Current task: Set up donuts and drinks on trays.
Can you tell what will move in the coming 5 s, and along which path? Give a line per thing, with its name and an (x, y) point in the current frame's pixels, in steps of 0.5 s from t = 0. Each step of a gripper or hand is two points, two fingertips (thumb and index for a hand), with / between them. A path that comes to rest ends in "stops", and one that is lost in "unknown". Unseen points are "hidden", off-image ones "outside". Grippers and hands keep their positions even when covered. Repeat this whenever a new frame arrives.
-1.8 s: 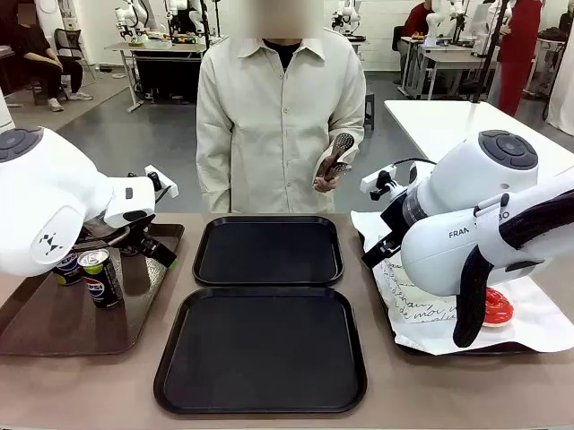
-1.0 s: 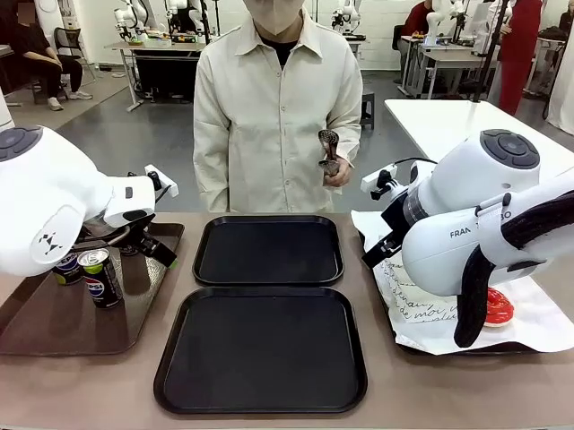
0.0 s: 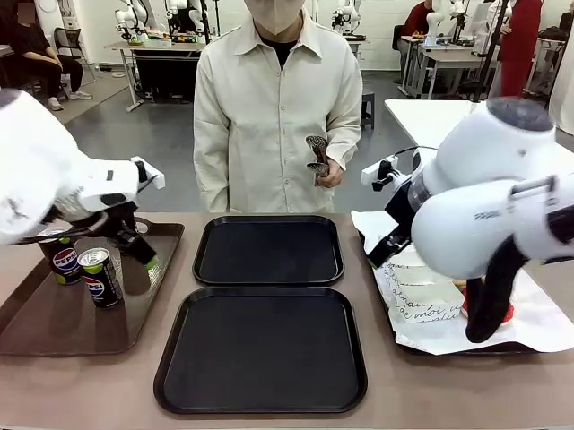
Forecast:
yellow iced donut: hidden (456, 245) (456, 245) (456, 245) (456, 245) (456, 245) (456, 245) (457, 238) (451, 214) (430, 187) (396, 177)
white paper box with lettering: (405, 248) (405, 248) (405, 248) (405, 248) (405, 248) (405, 248) (405, 248) (405, 248) (405, 248) (405, 247) (385, 240)
metal tongs: (318, 159) (317, 160) (317, 162) (326, 165) (349, 167) (431, 180) (485, 194) (488, 202) (463, 199) (426, 190) (393, 183)
hand on the left: outside outside outside outside outside outside outside outside (267, 200)/(261, 206) (339, 208)/(335, 215) (366, 223)/(364, 233)
hand on the right: (325, 164)/(317, 179) (323, 165)/(315, 181) (323, 166)/(316, 183) (331, 168)/(323, 185) (355, 167)/(350, 186) (431, 172)/(441, 186) (481, 183)/(497, 196) (487, 190)/(500, 204) (464, 185)/(477, 197) (421, 185)/(427, 198) (387, 182)/(388, 194)
robot's left gripper: (150, 265)/(121, 245) (88, 276)/(65, 249) (83, 265)/(61, 256) outside outside outside outside outside outside outside (46, 195)/outside
robot's right gripper: (406, 242)/(375, 264) (466, 254)/(433, 282) (477, 251)/(445, 257) outside/(563, 219) outside outside outside stops

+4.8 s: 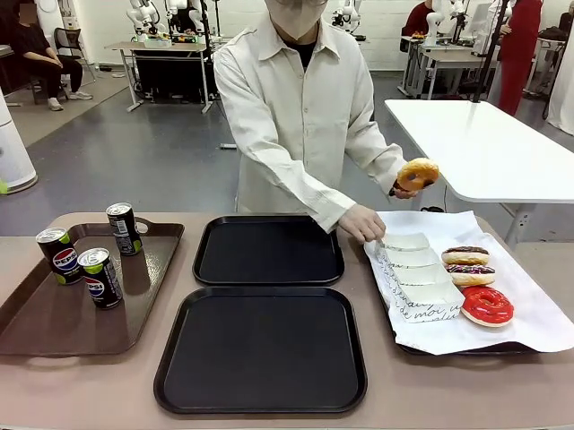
black Pepsi can: (100, 279) (100, 279) (100, 279) (100, 279) (100, 279) (100, 279) (100, 279) (100, 279) (100, 279) (97, 279) (67, 247)
yellow iced donut: (417, 175) (363, 181) (309, 187) (256, 193) (280, 223) (305, 253) stops
white paper box with lettering: (404, 245) (355, 232) (306, 219) (257, 205) (282, 232) (307, 260) stops
metal tongs: (408, 183) (371, 183) (333, 183) (296, 184) (315, 172) (334, 161) (324, 162) (315, 164) (346, 173) (444, 196) (492, 206)
hand on the left: (385, 228)/(382, 237) (337, 215)/(336, 226) (289, 201)/(291, 214) (241, 187)/(245, 202) (263, 213)/(262, 224) (284, 238)/(280, 245) outside outside outside outside outside
hand on the right: (399, 183)/(401, 195) (369, 181)/(369, 193) (339, 179)/(337, 191) (309, 177)/(305, 189) (320, 172)/(313, 185) (330, 168)/(320, 182) (321, 171)/(312, 184) (313, 174)/(305, 186) (347, 176)/(343, 190) (444, 184)/(459, 196) (491, 197)/(504, 212)
robot's left gripper: outside (86, 206)/(29, 217) (93, 220)/(38, 227) (92, 224)/(37, 229) (113, 244)/(65, 243) (120, 252)/(74, 252) (122, 265)/(76, 265) (119, 270)/(73, 271) (114, 272)/(83, 274) (100, 279)/(91, 279) (85, 229)/(52, 232)

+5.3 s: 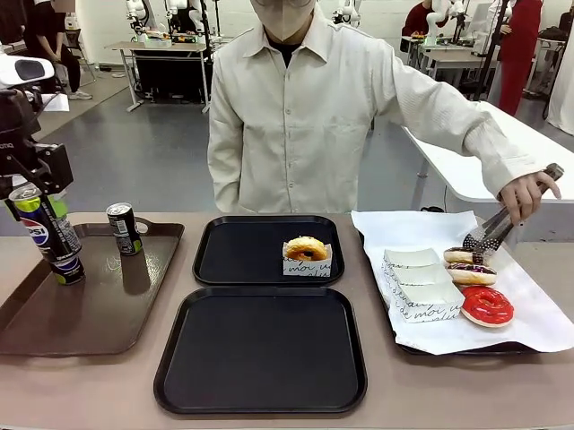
black Pepsi can: (45, 223) (54, 220) (132, 187) (190, 176) (202, 195) (114, 259) (93, 276) (114, 260) (140, 241) (168, 226) (200, 224)
chocolate iced donut: (467, 258) (484, 212) (433, 187) (409, 173) (398, 165) (333, 152) (274, 170) (278, 191) (295, 210) (309, 226) (309, 226)
white paper box with lettering: (413, 265) (413, 265) (413, 265) (409, 261) (344, 209) (269, 190) (259, 193) (274, 206) (292, 221) (307, 233) (307, 233)
metal tongs: (511, 211) (489, 202) (429, 187) (401, 180) (391, 176) (345, 163) (309, 166) (320, 162) (340, 156) (354, 151) (340, 152)
hand on the left: outside (242, 212)/(235, 219) (327, 217)/(320, 225) (376, 233)/(371, 241) (322, 201)/(321, 212) (254, 178)/(251, 193) (244, 174)/(241, 191) (254, 178)/(251, 192) (265, 184)/(262, 195) (274, 188)/(271, 196) outside
hand on the right: (509, 206)/(518, 223) (483, 191)/(500, 199) (423, 184)/(432, 196) (395, 181)/(399, 192) (385, 180)/(387, 191) (354, 166)/(352, 182) (322, 159)/(320, 173) (326, 158)/(323, 171) (339, 157)/(334, 171) (347, 157)/(340, 172) (336, 159)/(328, 174)
robot's left gripper: (60, 216)/(25, 219) (71, 213)/(36, 214) (149, 177)/(119, 170) (208, 174)/(183, 167) (222, 191)/(199, 185) (113, 266)/(91, 254) (103, 276)/(80, 264) (103, 277)/(80, 265) (119, 264)/(97, 252) (186, 217)/(165, 208) (217, 212)/(198, 205)

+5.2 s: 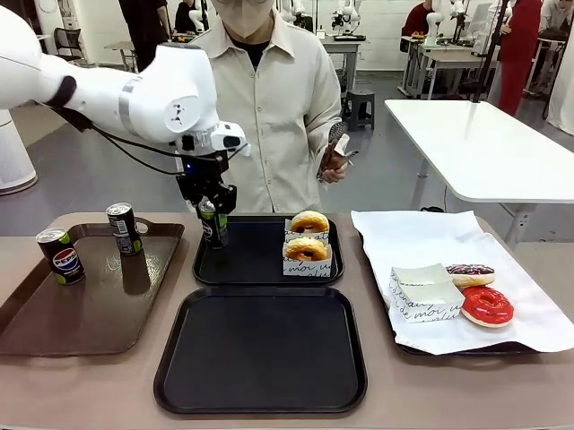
black Pepsi can: (213, 224) (215, 239) stops
dark iced donut with sprinkles: (469, 275) (469, 275) (469, 275) (469, 275) (465, 267) (456, 225) (437, 192) (413, 173) (377, 155) (303, 138) (272, 167)
white paper box with lettering: (421, 282) (421, 282) (421, 282) (421, 282) (421, 282) (421, 282) (421, 282) (415, 266) (368, 225) (270, 182) (271, 183)
metal tongs: (335, 152) (345, 161) (409, 173) (498, 204) (509, 231) (473, 210) (432, 193) (401, 182) (378, 166) (329, 146) (318, 159)
hand on the left: outside outside outside outside outside outside (324, 188)/(326, 200) (390, 227)/(392, 246) (349, 208)/(347, 227) (253, 167)/(254, 182) (253, 166)/(253, 181)
hand on the right: (331, 160)/(323, 175) (341, 165)/(336, 180) (403, 165)/(413, 182) (496, 188)/(516, 204) (504, 217)/(521, 239) (465, 202)/(480, 216) (423, 191)/(431, 201) (391, 185)/(393, 196) (377, 171)/(376, 183) (352, 150)/(346, 165) (332, 146)/(327, 162)
robot's left gripper: (222, 225)/(203, 218) (229, 240)/(203, 230) (228, 228)/(197, 215) (187, 241)/(156, 225) (126, 264)/(94, 248) (128, 264)/(96, 247) (97, 225)/(61, 215) (69, 219)/(29, 218) (75, 219)/(32, 220) (74, 219)/(32, 220) (75, 227)/(33, 229)

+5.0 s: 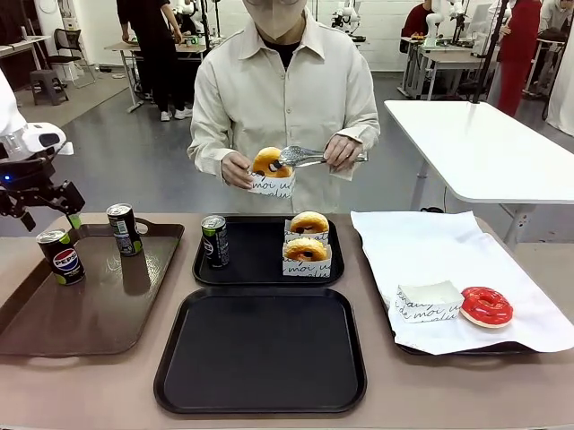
black Pepsi can: (61, 256) (61, 256) (61, 256) (61, 256) (59, 256) (40, 240) (13, 215) (9, 215) (34, 219) (114, 228) (175, 245)
dark iced donut with sprinkles: (272, 167) (269, 155) (286, 246) (302, 337) (306, 355) stops
red iced donut: (486, 306) (486, 306) (486, 306) (486, 306) (486, 306) (486, 306) (486, 306) (486, 306) (486, 308) (484, 304) (462, 235)
white paper box with lettering: (271, 183) (270, 172) (286, 260) (302, 347) (305, 365) stops
metal tongs: (318, 159) (350, 146) (359, 147) (369, 148) (352, 151) (333, 155) (360, 173) (429, 217) (473, 257) (482, 266) (457, 216)
hand on the left: (253, 166)/(253, 181) (248, 156)/(249, 172) (265, 230)/(262, 252) (282, 303)/(275, 332) (246, 206)/(242, 219) (197, 168)/(196, 176) (200, 164)/(200, 173) (206, 162)/(207, 171) (212, 156)/(211, 165) (242, 150)/(240, 161) (325, 216)/(326, 227)
hand on the right: (332, 146)/(327, 162) (348, 154)/(339, 168) (354, 151)/(345, 166) (359, 148)/(351, 164) (345, 156)/(337, 172) (329, 161)/(322, 176) (351, 174)/(350, 187) (409, 204)/(422, 210) (451, 239)/(466, 244) (460, 248)/(472, 252) (434, 208)/(449, 209)
robot's left gripper: (75, 227)/(33, 229) (78, 241)/(36, 242) (77, 242)/(35, 242) (72, 251)/(48, 251) (68, 253)/(53, 253) (63, 241)/(36, 240) (21, 207)/outside (22, 209)/outside (46, 213)/(17, 211) (136, 225)/(111, 217) (196, 247)/(175, 233)

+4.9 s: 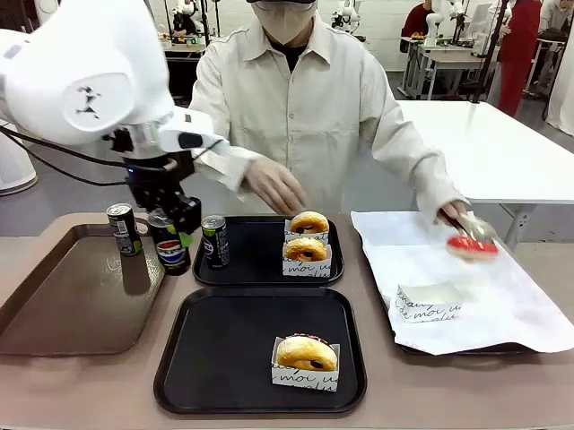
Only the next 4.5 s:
black Pepsi can: (169, 242) (198, 259) (203, 267) (186, 275) (170, 283) (144, 289) (104, 290) (65, 291) (114, 290) (194, 277)
red iced donut: (472, 248) (425, 184) (409, 178) (353, 167) (298, 156) (271, 175) (288, 237) (304, 300) stops
white paper box with lettering: (430, 303) (430, 303) (392, 247) (343, 217) (293, 186) (271, 191) (289, 251) (307, 310) stops
metal tongs: (466, 227) (422, 172) (409, 169) (372, 157) (336, 144) (325, 133) (352, 126) (379, 119) (355, 141) (335, 145)
hand on the left: (303, 197)/(302, 209) (413, 290)/(420, 302) (371, 239)/(373, 254) (322, 206)/(325, 221) (273, 173)/(277, 187) (250, 175)/(253, 191) (268, 231)/(267, 253) (286, 286)/(281, 315) (189, 146)/(181, 156) outside
hand on the right: (442, 218)/(457, 219) (404, 170)/(417, 170) (392, 168)/(404, 169) (366, 153)/(372, 160) (340, 139)/(340, 150) (334, 130)/(331, 143) (357, 127)/(357, 141) (380, 124)/(382, 139) (357, 150)/(352, 164) (339, 155)/(333, 168)
robot's left gripper: (186, 243)/(165, 230) (216, 263)/(198, 248) (219, 271)/(201, 255) (174, 293)/(159, 275) (151, 312)/(137, 291) (197, 284)/(181, 268) (181, 294)/(166, 278) (81, 290)/(68, 273) (122, 293)/(108, 275) (207, 279)/(191, 264)

